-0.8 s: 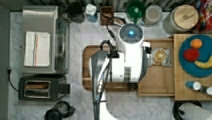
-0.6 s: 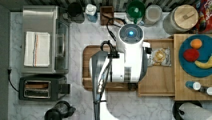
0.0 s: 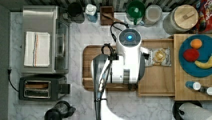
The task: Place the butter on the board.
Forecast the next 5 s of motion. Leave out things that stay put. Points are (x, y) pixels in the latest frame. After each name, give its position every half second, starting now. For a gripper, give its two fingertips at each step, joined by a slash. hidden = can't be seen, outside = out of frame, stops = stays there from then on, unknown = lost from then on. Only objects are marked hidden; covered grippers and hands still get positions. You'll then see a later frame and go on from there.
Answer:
gripper: (125, 64)/(123, 62) (118, 73)/(117, 70) (107, 77)/(107, 74) (99, 77)/(99, 74) (95, 73)/(95, 71) (94, 75)/(95, 73) (94, 76)/(95, 73) (95, 82)/(96, 77) (92, 86)/(94, 74) (92, 86)/(94, 73) (91, 85)/(93, 72)

